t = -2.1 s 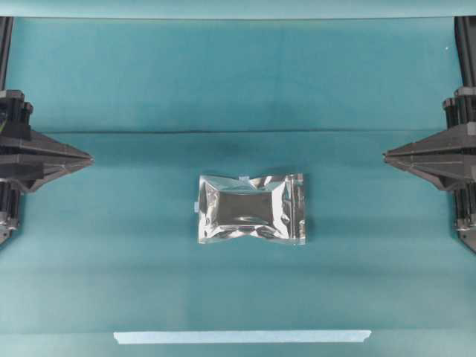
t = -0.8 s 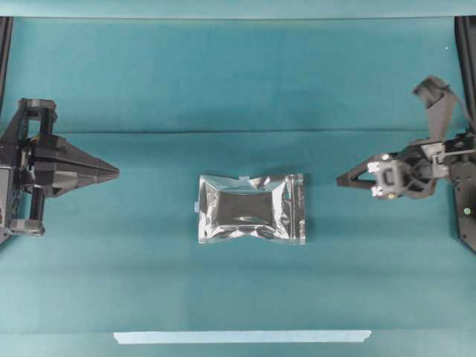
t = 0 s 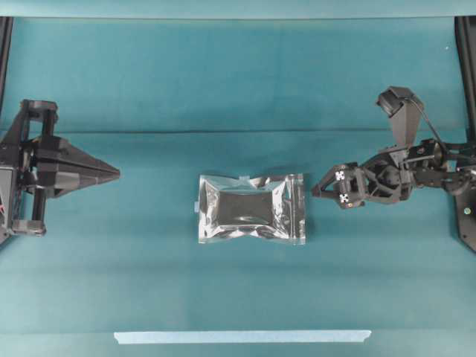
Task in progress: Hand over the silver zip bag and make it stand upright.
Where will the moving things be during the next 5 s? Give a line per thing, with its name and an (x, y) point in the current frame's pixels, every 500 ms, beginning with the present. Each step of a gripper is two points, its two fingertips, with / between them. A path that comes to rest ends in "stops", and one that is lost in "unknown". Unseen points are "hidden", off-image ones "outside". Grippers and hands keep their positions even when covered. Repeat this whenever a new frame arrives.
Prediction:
robot's left gripper: (121, 172)/(121, 172) (124, 174)/(124, 174) (124, 174)/(124, 174) (123, 175)/(123, 175) (117, 175)/(117, 175) (116, 175)/(116, 175) (117, 174)/(117, 174) (116, 174)/(116, 175) (116, 174)/(116, 174) (112, 173)/(112, 173) (109, 177)/(109, 177)
robot's right gripper: (309, 190)/(338, 185) (299, 204)/(328, 202) (293, 203)/(321, 204) (276, 203)/(304, 204) (268, 205)/(296, 208) (277, 208)/(292, 210) (284, 210)/(286, 210) (285, 210)/(288, 210) (275, 205)/(278, 204) (269, 196)/(272, 193) (277, 188)/(278, 184)

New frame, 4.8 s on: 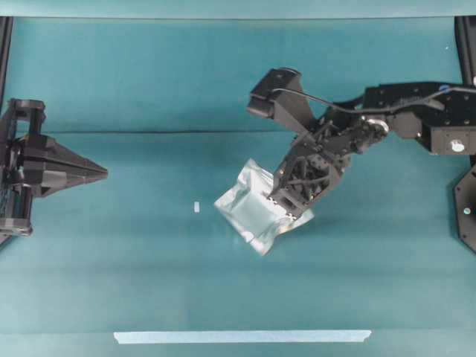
silver zip bag: (261, 207) (257, 200) (249, 192) (249, 191) (249, 193) (249, 191) (249, 193) stops
robot's left gripper: (109, 172)/(109, 172) (108, 178)/(108, 178) (109, 180)/(109, 180) (109, 180)/(109, 180) (109, 180)/(109, 180) (109, 180)/(109, 180) (113, 175)/(113, 175) (119, 173)/(119, 173) (126, 158)/(126, 193) (173, 164)/(178, 209) (212, 171)/(218, 214)
robot's right gripper: (275, 193)/(277, 189) (272, 188)/(273, 184) (257, 177)/(257, 172) (256, 180)/(255, 176) (254, 181)/(253, 176) (254, 178)/(253, 173) (254, 180)/(253, 176) (253, 186)/(252, 181) (253, 190)/(252, 185) (251, 191)/(250, 186) (248, 192)/(247, 187)

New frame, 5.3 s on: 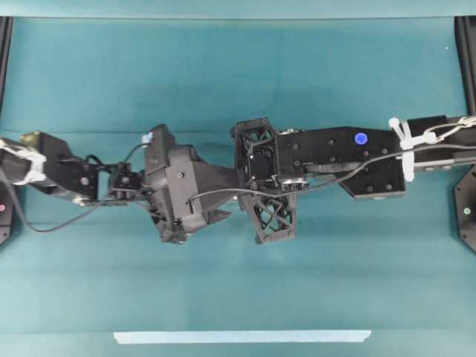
robot's left gripper: (230, 173)/(237, 215) (248, 176)/(255, 217) (249, 182)/(255, 213) (250, 189)/(252, 203) (250, 190)/(252, 204) (249, 195)/(251, 208) stops
robot's right gripper: (247, 192)/(246, 187) (247, 191)/(246, 186) (248, 191)/(247, 186) (248, 188)/(247, 183) (248, 188)/(247, 184) (253, 220)/(242, 168) (246, 208)/(242, 154) (278, 198)/(282, 141) (302, 198)/(304, 140) (320, 198)/(321, 140) (322, 199)/(323, 141)

